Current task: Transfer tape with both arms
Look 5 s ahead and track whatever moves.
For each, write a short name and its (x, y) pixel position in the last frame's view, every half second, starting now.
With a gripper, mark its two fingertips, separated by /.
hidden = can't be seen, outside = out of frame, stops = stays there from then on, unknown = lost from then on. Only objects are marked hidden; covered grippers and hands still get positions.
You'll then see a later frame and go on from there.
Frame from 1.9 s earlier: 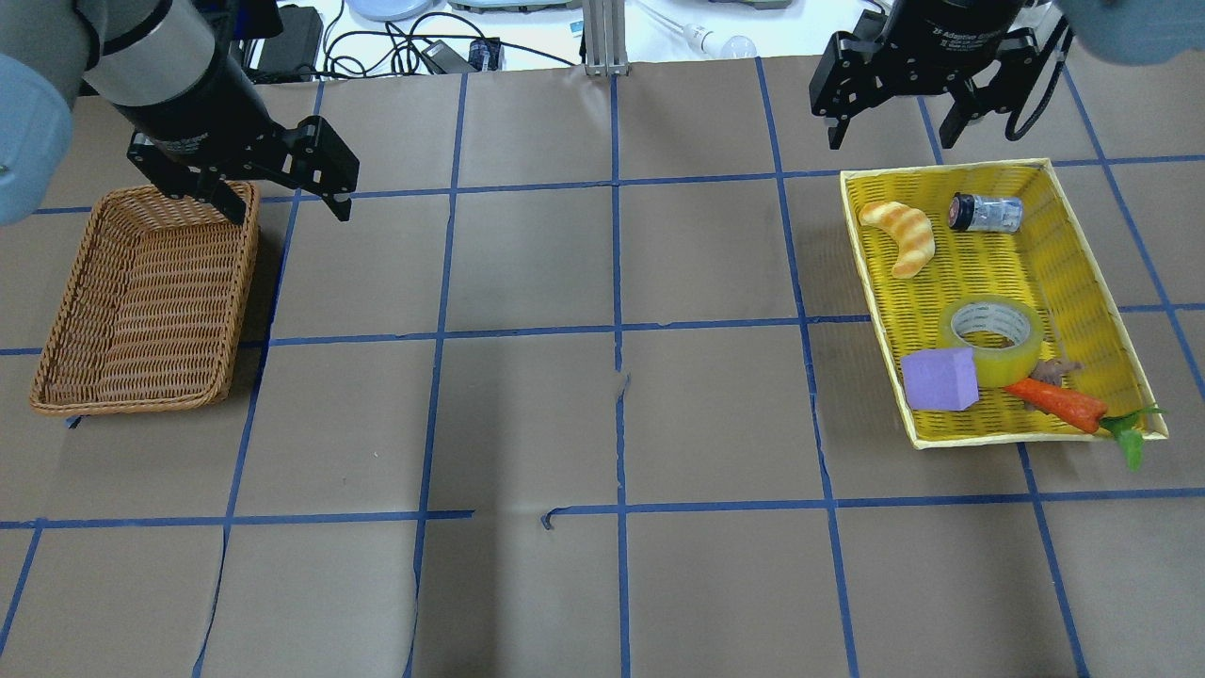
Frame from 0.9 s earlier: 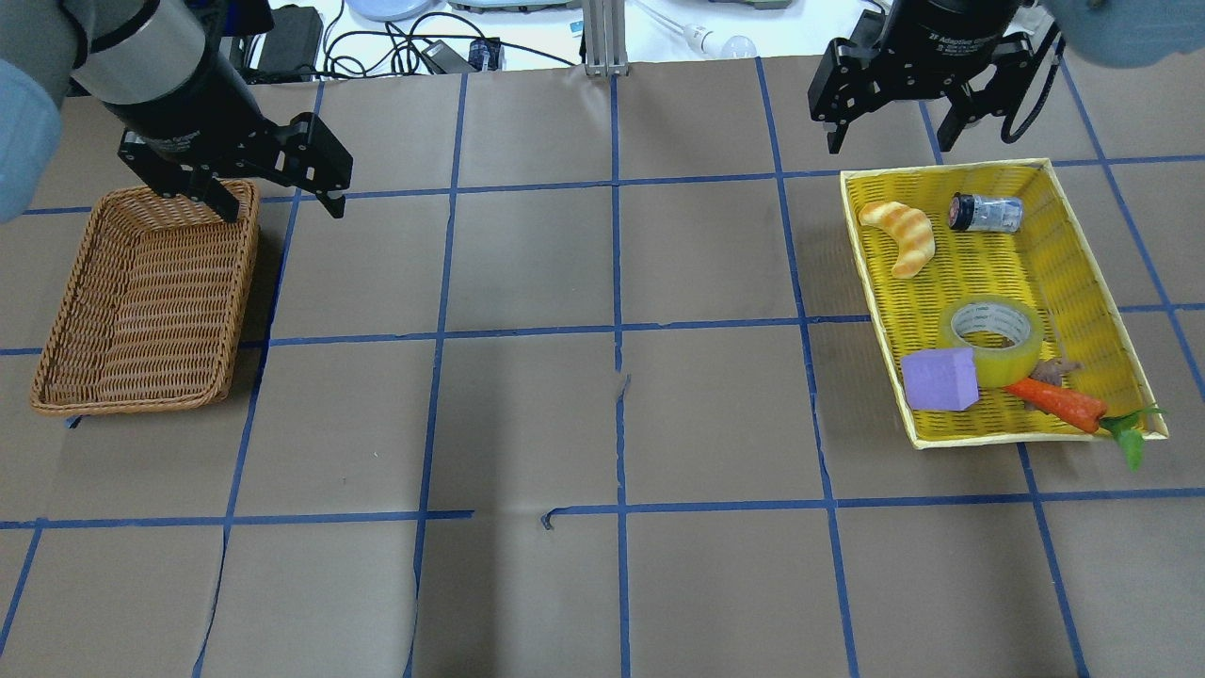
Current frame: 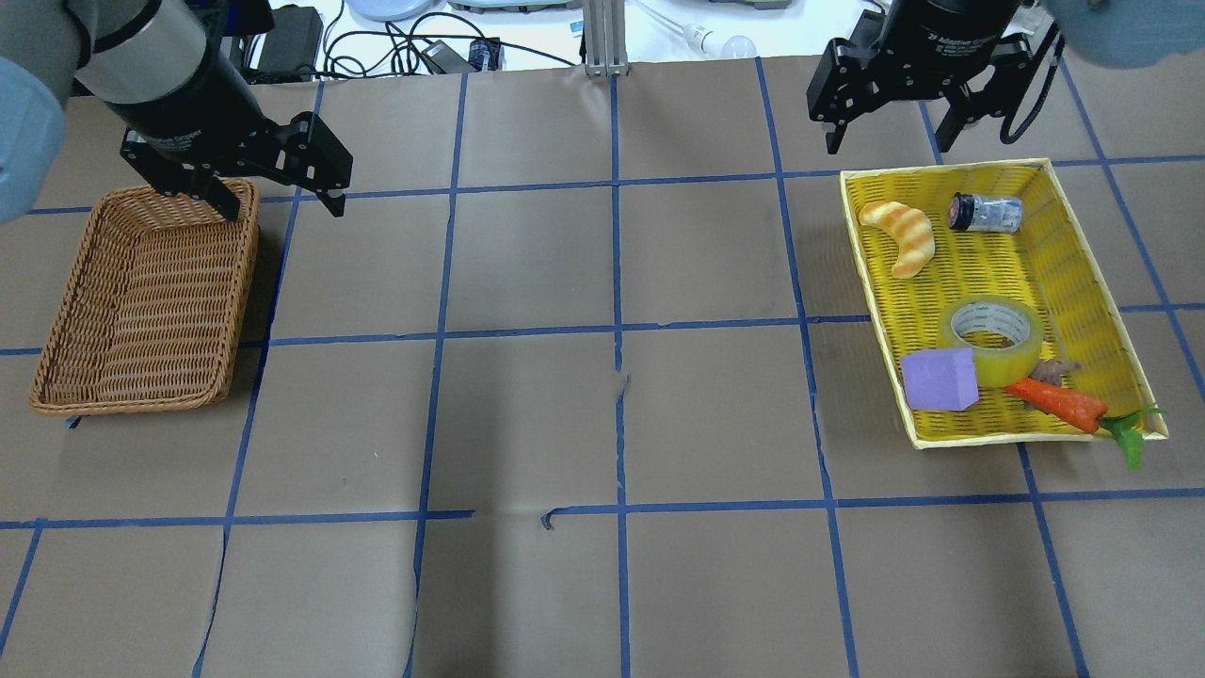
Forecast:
yellow tape roll: (992, 341) (992, 341) (992, 341) (992, 341) (992, 341) (992, 341) (992, 340) (992, 340) (997, 335) (1031, 270) (938, 228)
robot's right gripper: (835, 145)/(936, 145) (835, 146)/(936, 145) (835, 146)/(936, 145) (835, 146)/(936, 146) (884, 146)/(982, 138) (999, 214)/(1084, 206) (1004, 306)/(1078, 300) (997, 330)/(1055, 326) (1020, 328)/(1037, 326) (1058, 263)/(1076, 260) (918, 203)/(935, 198)

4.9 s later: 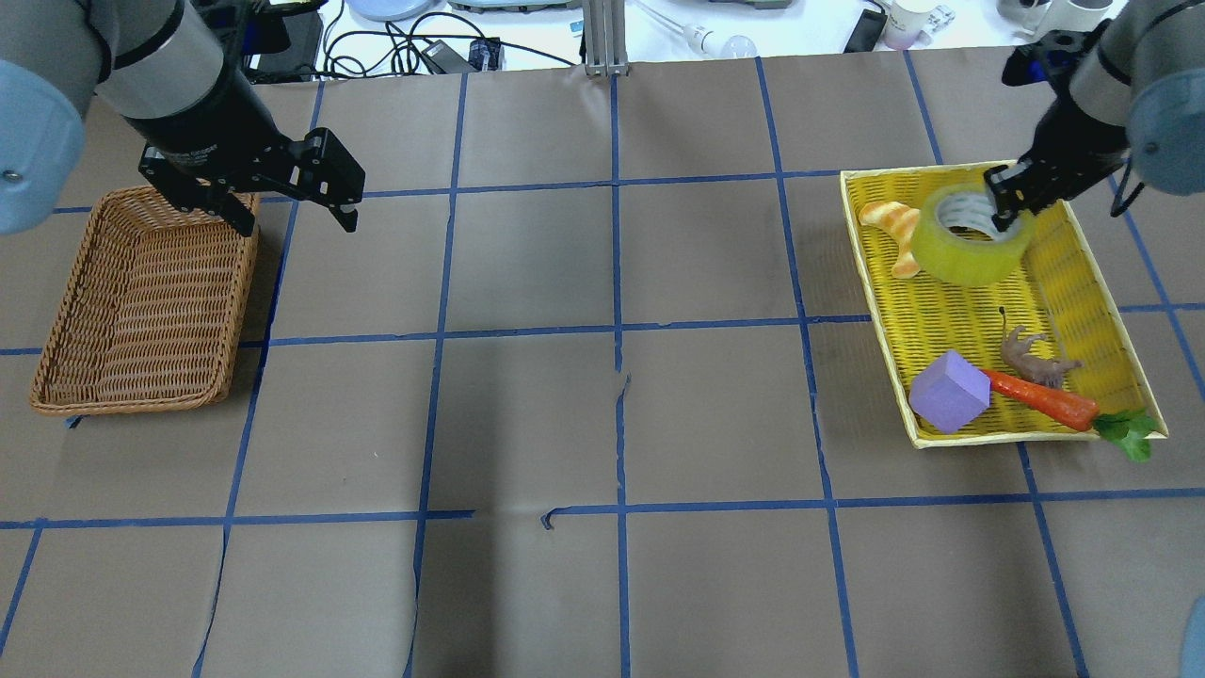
yellow tape roll: (972, 234) (805, 207) (665, 252) (617, 292) stops
robot's left gripper: (255, 228)/(349, 223) (253, 228)/(348, 223) (253, 229)/(347, 223) (252, 229)/(347, 223) (253, 229)/(347, 223) (257, 229)/(351, 223) (301, 237)/(392, 224) (397, 291)/(480, 281) (460, 323)/(536, 314) (504, 325)/(573, 313) (523, 306)/(588, 293)
robot's right gripper: (956, 211)/(972, 207) (773, 193)/(789, 190) (664, 243)/(679, 241) (644, 281)/(658, 279) (635, 281)/(669, 275) (663, 229)/(734, 221) (753, 190)/(840, 190) (790, 189)/(887, 191) (800, 183)/(899, 184) stops

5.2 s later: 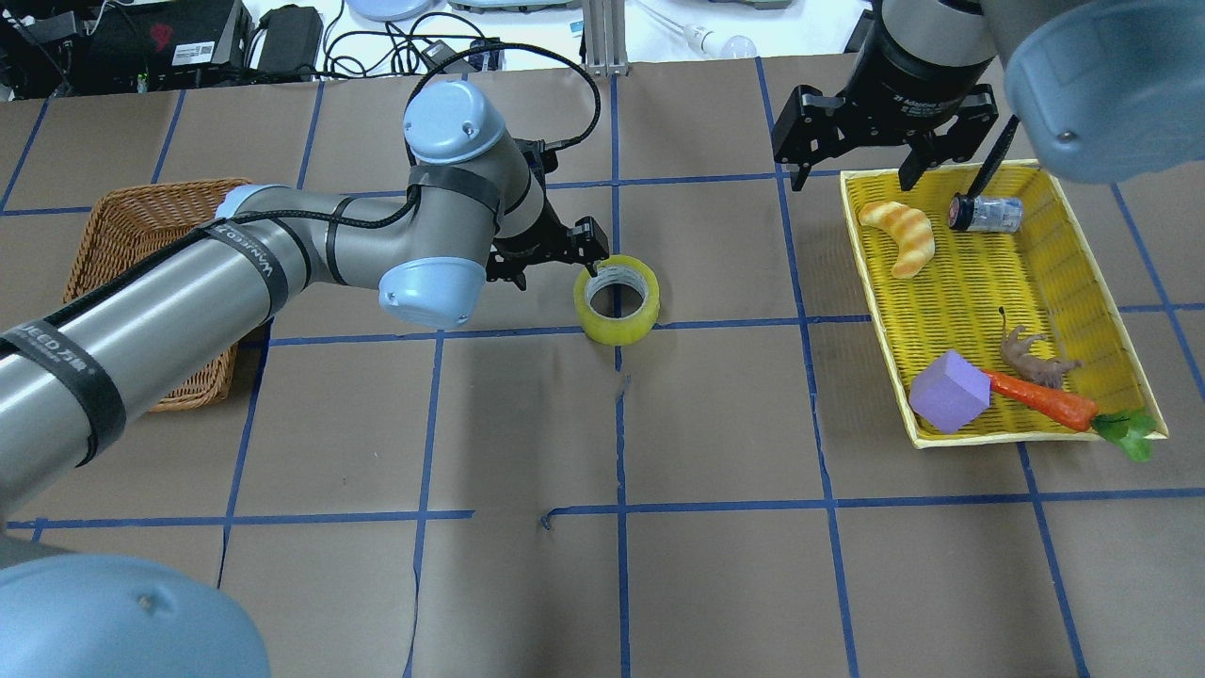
yellow tape roll: (616, 299) (614, 301) (612, 301) (597, 307) (575, 294) (416, 246) (207, 246) (178, 275) (159, 304) (157, 319) (165, 325)
robot's left gripper: (527, 285)/(592, 272) (534, 290)/(595, 278) (536, 323)/(593, 310) (552, 322)/(575, 316) (529, 305)/(544, 301) (380, 254)/(396, 252) (171, 253)/(188, 252) (93, 267)/(109, 267) (118, 317)/(133, 317) (85, 292)/(143, 292) (122, 213)/(197, 208)

